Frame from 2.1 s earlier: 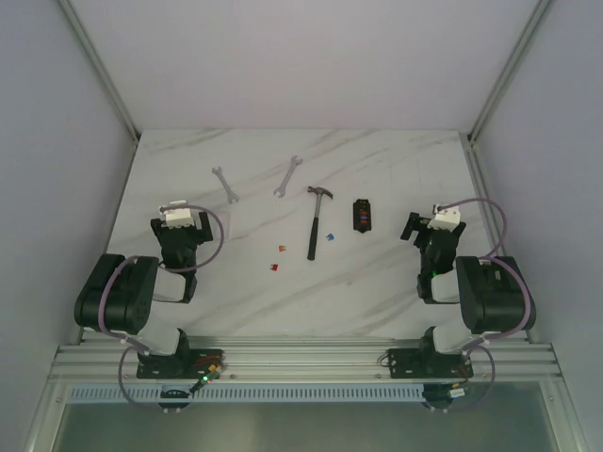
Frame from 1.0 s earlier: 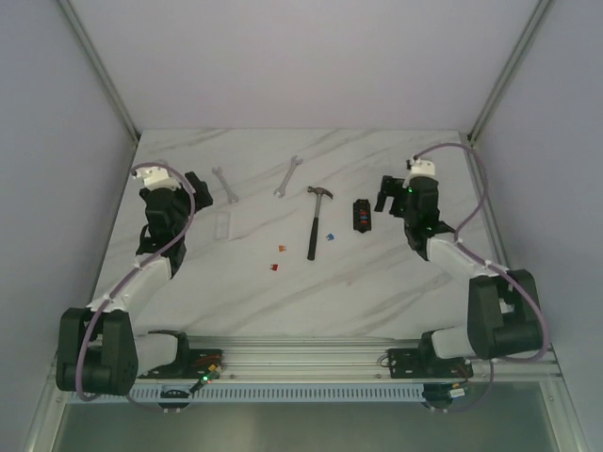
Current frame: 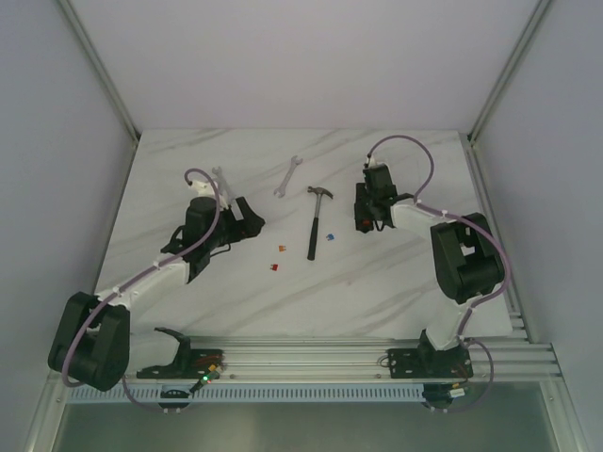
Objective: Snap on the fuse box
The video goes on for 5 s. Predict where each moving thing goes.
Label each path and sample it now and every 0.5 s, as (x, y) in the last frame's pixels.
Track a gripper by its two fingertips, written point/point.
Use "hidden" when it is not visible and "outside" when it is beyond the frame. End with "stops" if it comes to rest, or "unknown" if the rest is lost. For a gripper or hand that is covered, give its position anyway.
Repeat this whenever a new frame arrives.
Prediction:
black fuse box: (364, 216) (360, 243) (354, 265) (341, 268) (334, 264) (336, 261) (332, 269) (326, 278) stops
left gripper: (240, 198)/(264, 222) (247, 202)/(274, 228) (249, 208)/(277, 235) (248, 212)/(277, 239) (247, 214)/(276, 241) (249, 216)/(277, 245) (254, 219)/(281, 248) stops
right gripper: (355, 213)/(373, 216) (349, 239)/(369, 241) (344, 265)/(364, 267) (326, 281)/(348, 279) (317, 265)/(337, 263) (329, 247)/(346, 248) (334, 256)/(351, 257) (332, 262)/(349, 262) (329, 252)/(346, 251) (323, 237)/(339, 235) (323, 240)/(340, 238)

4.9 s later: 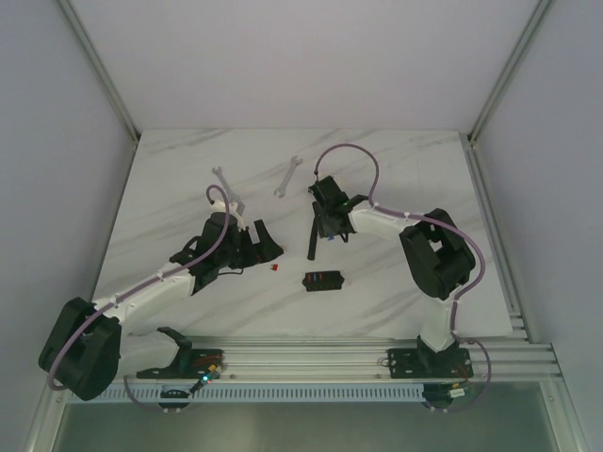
small blue fuse: (330, 237) hidden hidden (332, 237) (332, 237) (332, 237) (328, 231) (318, 227) (315, 228) stops
left gripper: (258, 220)/(284, 250) (258, 220)/(284, 250) (258, 220)/(284, 250) (258, 220)/(284, 250) (258, 220)/(284, 250) (259, 220)/(284, 250) (268, 220)/(295, 249) (278, 221)/(309, 241) (285, 224)/(314, 237) (289, 225)/(316, 236) (293, 226)/(315, 236)
right gripper: (321, 237)/(338, 235) (328, 245)/(344, 243) (325, 238)/(341, 237) (323, 234)/(340, 234) (324, 235)/(339, 235) (327, 236)/(335, 236) (325, 229)/(331, 230) (316, 226)/(320, 228) (313, 226)/(316, 229) stops

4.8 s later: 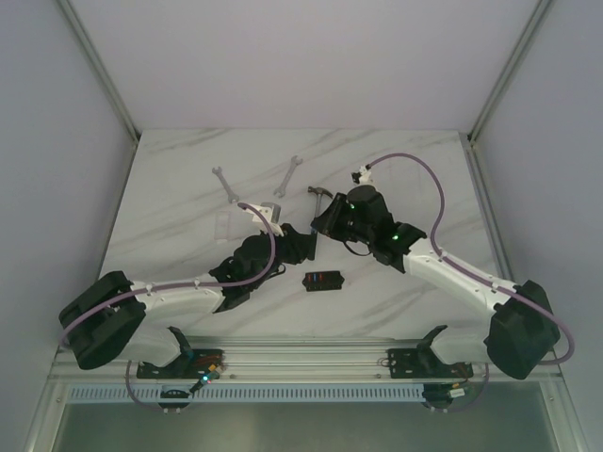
small blue fuse: (313, 229) hidden hidden hidden hidden (301, 230) (307, 237) (311, 241) (312, 241) hidden hidden
left gripper: (290, 225)/(316, 236) (296, 226)/(314, 234) (302, 228)/(313, 233) (309, 227)/(311, 230) (306, 228)/(306, 231) (301, 229)/(301, 232) (306, 236)/(306, 239) (310, 241)/(310, 243) (308, 238)/(309, 243) (291, 231)/(308, 247) (285, 234)/(312, 262)
right gripper: (311, 225)/(314, 229) (310, 225)/(312, 228) (309, 225)/(311, 228) (308, 224)/(310, 226) (312, 225)/(320, 233) (317, 228)/(332, 243) (315, 233)/(322, 245) (313, 238)/(315, 245) (313, 240)/(314, 243) (317, 246)/(318, 249) (328, 266)/(331, 268)

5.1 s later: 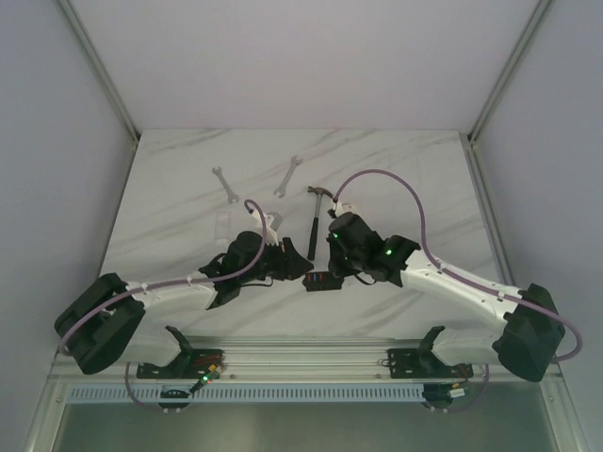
left gripper: (287, 237)/(314, 266) (295, 245)/(317, 274) (303, 252)/(323, 280) (301, 249)/(324, 277) (283, 237)/(311, 265) (274, 234)/(300, 259) stops

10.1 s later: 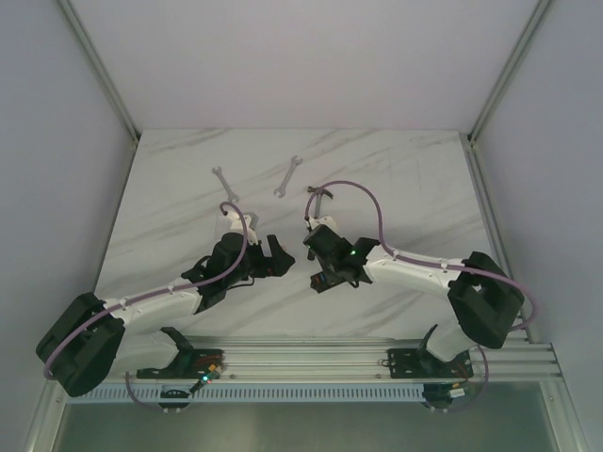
left gripper: (271, 234)/(295, 260) (271, 234)/(295, 260) (266, 237)/(291, 263) (261, 238)/(288, 262) (260, 240)/(288, 265) (265, 243)/(292, 271) (271, 246)/(298, 274) (278, 248)/(303, 277) (281, 249)/(305, 277) (280, 246)/(301, 273) (278, 244)/(298, 270)

